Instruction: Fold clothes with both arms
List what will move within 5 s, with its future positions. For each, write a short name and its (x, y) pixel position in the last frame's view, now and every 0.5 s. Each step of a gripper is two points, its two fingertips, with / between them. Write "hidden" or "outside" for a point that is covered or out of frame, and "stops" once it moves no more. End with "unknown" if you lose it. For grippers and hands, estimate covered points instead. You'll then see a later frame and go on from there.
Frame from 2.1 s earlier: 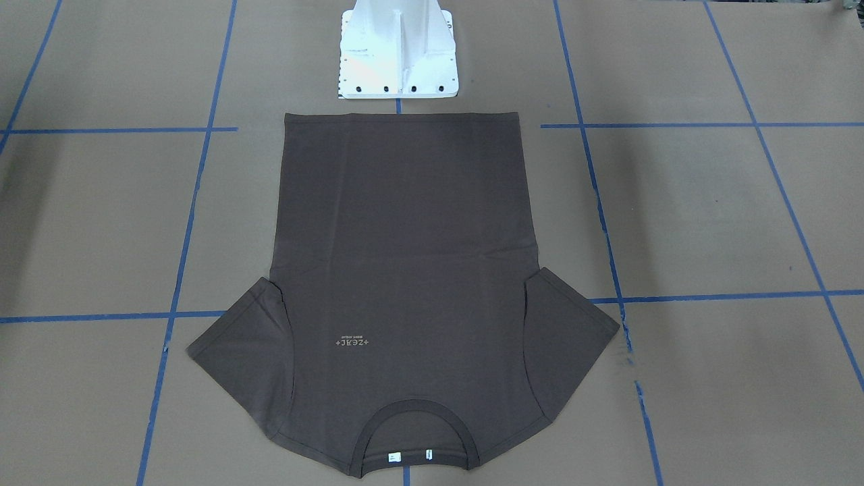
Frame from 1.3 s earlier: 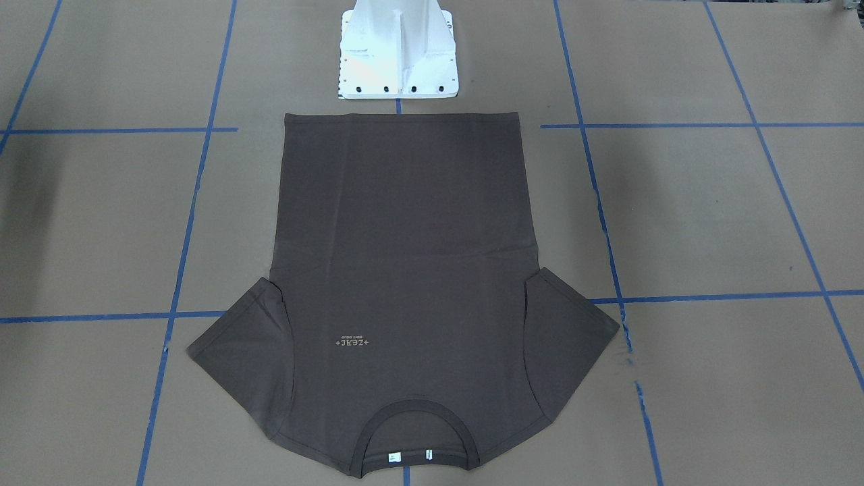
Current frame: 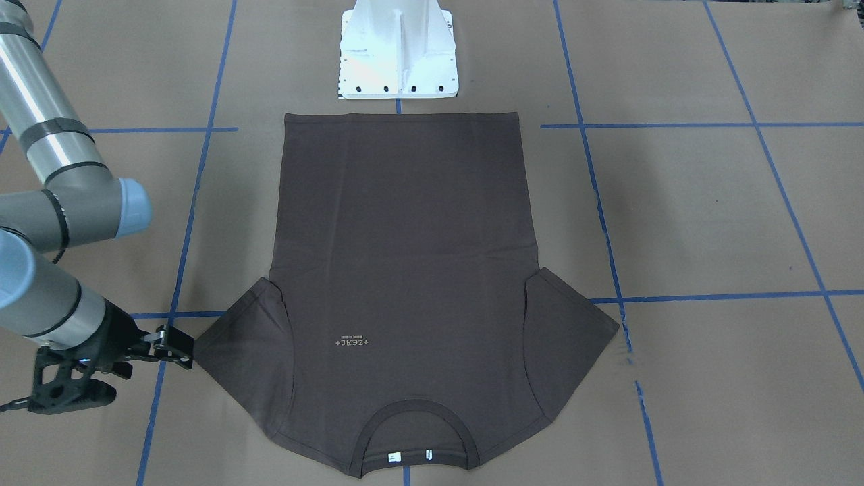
robot's left gripper: outside outside outside outside outside outside outside outside (780, 308)/(729, 305) (662, 311)/(619, 319) (644, 324)/(602, 336)
robot's right gripper: (189, 365)/(132, 375) (218, 351)/(166, 359) (219, 347)/(174, 353) (210, 350)/(190, 353) (214, 353)/(213, 353) (277, 356)/(276, 356) (345, 346)/(344, 347) (369, 336)/(336, 345) (330, 314)/(275, 320) (284, 307)/(227, 312) (282, 308)/(225, 312)

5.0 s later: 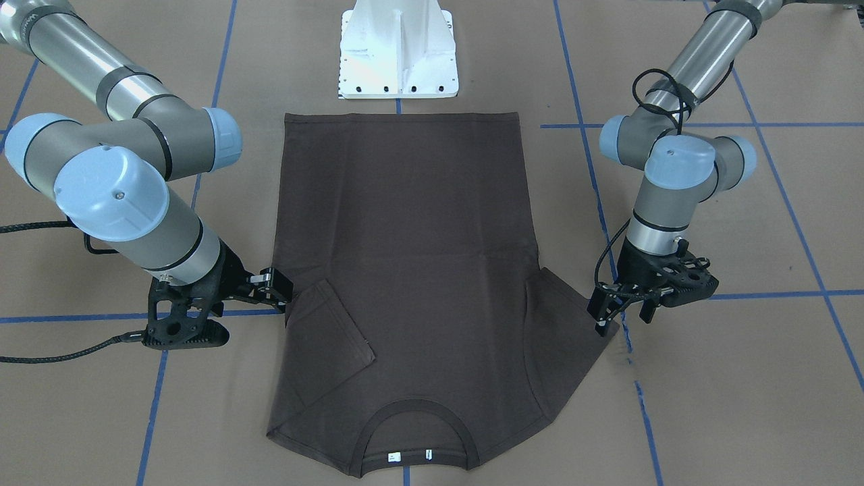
robot's left gripper: (644, 324)/(603, 336) (639, 325)/(597, 337) (631, 325)/(592, 336) (623, 329)/(596, 336) (603, 332)/(602, 332) (556, 336)/(555, 336) (475, 362)/(475, 362) (467, 355)/(444, 362) (504, 301)/(456, 306) (560, 230)/(510, 229) (571, 216)/(521, 215)
robot's right gripper: (282, 308)/(225, 312) (283, 308)/(225, 313) (280, 310)/(223, 314) (280, 311)/(223, 314) (279, 311)/(222, 314) (276, 311)/(219, 314) (274, 309)/(217, 313) (274, 309)/(218, 312) (283, 275)/(232, 277) (307, 170)/(264, 169) (313, 120)/(275, 116)

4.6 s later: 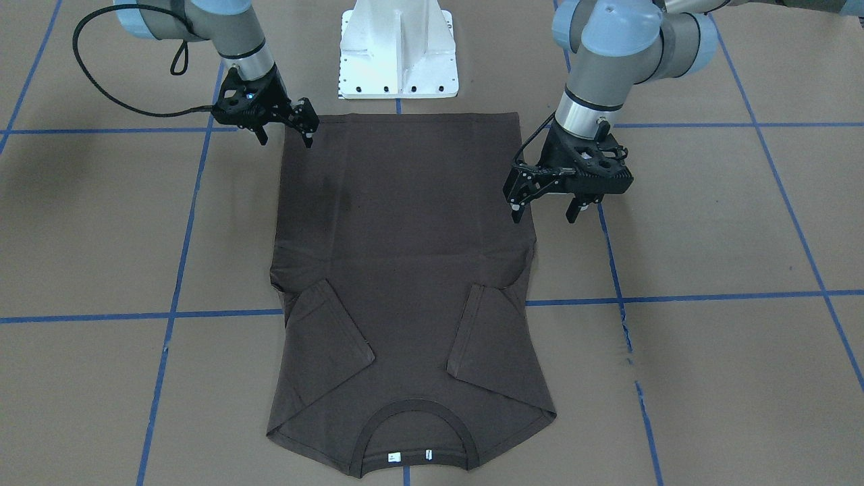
robot's left gripper: (566, 223)/(516, 222) (571, 216)/(521, 214) (571, 214)/(521, 212) (570, 213)/(520, 212) (571, 214)/(520, 212) (571, 215)/(521, 214) (571, 208)/(524, 211) (544, 148)/(508, 157) (531, 110)/(501, 125) stops
robot's right gripper: (309, 150)/(268, 148) (313, 119)/(274, 115) (311, 119)/(274, 115) (310, 123)/(273, 119) (304, 128)/(275, 125) (289, 129)/(289, 129) (291, 127)/(291, 127) stops

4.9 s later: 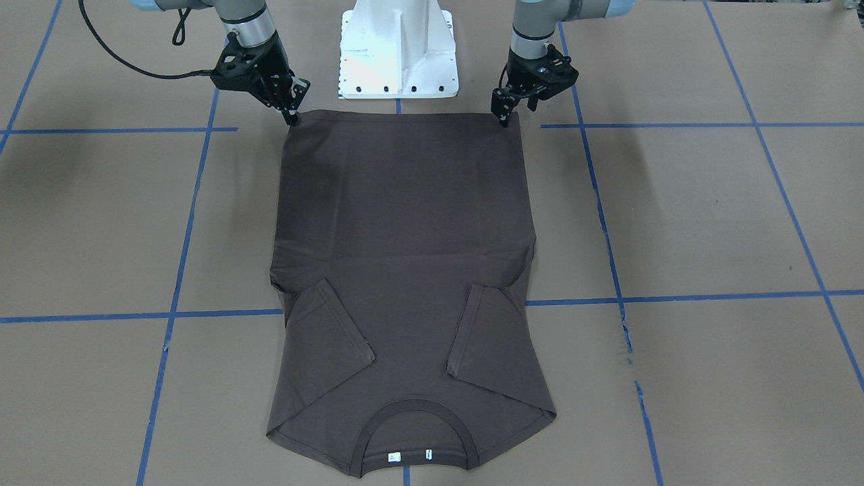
dark brown T-shirt: (406, 292) (408, 288) (409, 284) (409, 260) (404, 249) (398, 240) (401, 283) (402, 295) (402, 299) stops
robot's left gripper: (531, 111)/(503, 126) (518, 117)/(506, 124) (509, 112)/(508, 113) (508, 81)/(507, 82) (493, 64)/(492, 64) (514, 104)/(513, 104) (538, 179)/(537, 180) (540, 255)/(538, 255) (550, 300)/(548, 301) (554, 318)/(552, 319) (542, 319)/(539, 320)
robot's right gripper: (295, 124)/(294, 124) (293, 125)/(293, 125) (290, 124)/(289, 124) (278, 87)/(277, 87) (268, 60)/(267, 60) (259, 116)/(258, 116) (252, 192)/(251, 192) (255, 273)/(254, 273) (244, 338)/(243, 337) (248, 360)/(247, 360) (259, 358)/(258, 357)

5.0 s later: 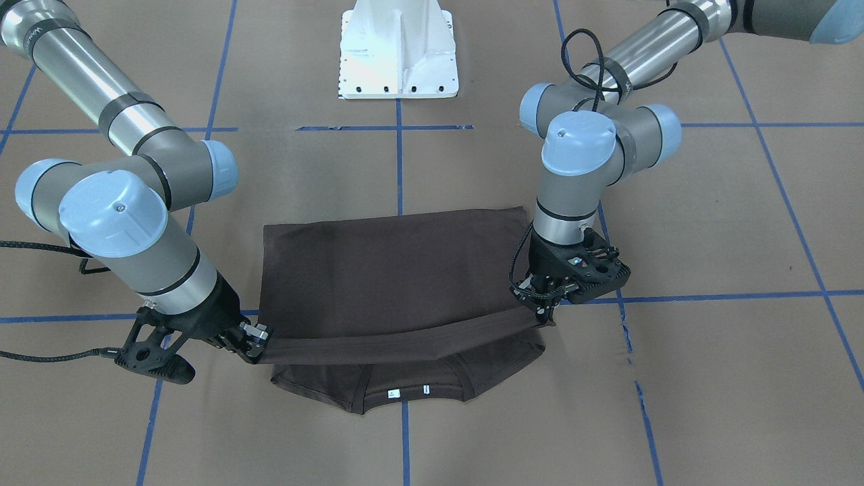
dark brown T-shirt: (401, 305) (402, 305) (402, 305) (402, 305) (381, 283) (347, 248) (317, 217) (309, 207) stops
robot's left gripper: (543, 319)/(538, 321) (561, 307)/(517, 323) (555, 297)/(507, 314) (553, 292)/(505, 309) (553, 292)/(505, 308) (551, 290)/(502, 307) (542, 276)/(493, 291) (512, 212)/(468, 226) (466, 155)/(434, 174) (454, 155)/(428, 173) (445, 165)/(429, 177)
robot's right gripper: (259, 358)/(258, 357) (282, 345)/(245, 338) (292, 263)/(247, 261) (295, 239)/(253, 238) (283, 236)/(272, 236) (252, 206)/(250, 206) (228, 118)/(226, 118) (250, 99)/(228, 100) (265, 125)/(224, 129) (267, 136)/(225, 141) (265, 139)/(224, 144)

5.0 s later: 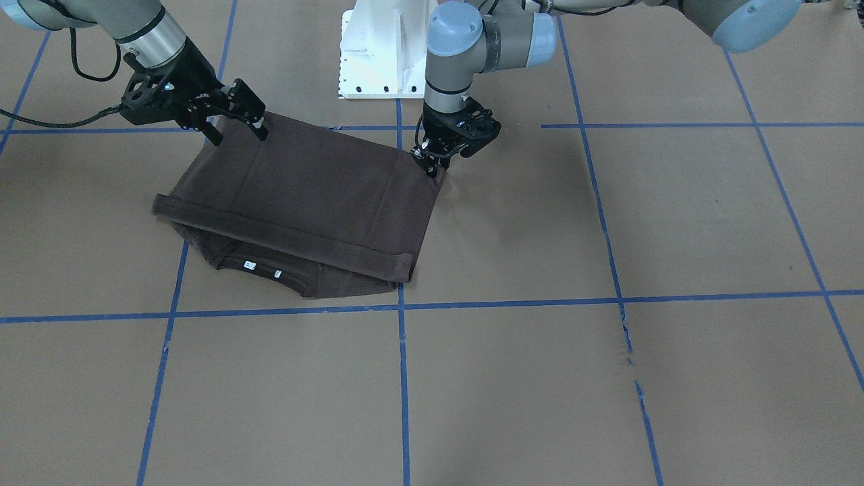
dark brown T-shirt: (306, 204) (333, 218) (360, 233) (382, 260) (393, 285) stops
robot's left gripper: (445, 166)/(429, 177) (442, 179)/(441, 179) (475, 222)/(475, 223) (507, 335)/(507, 335) (478, 391)/(476, 392) (504, 401)/(467, 412) (534, 356)/(478, 367) (549, 282)/(490, 288) (549, 273)/(492, 280) stops
robot's right gripper: (265, 139)/(224, 144) (264, 139)/(223, 144) (264, 139)/(222, 144) (265, 139)/(224, 144) (271, 141)/(229, 146) (288, 156)/(245, 162) (328, 181)/(281, 185) (358, 187)/(312, 191) (350, 178)/(307, 186) (342, 177)/(298, 184) (335, 178)/(292, 184)

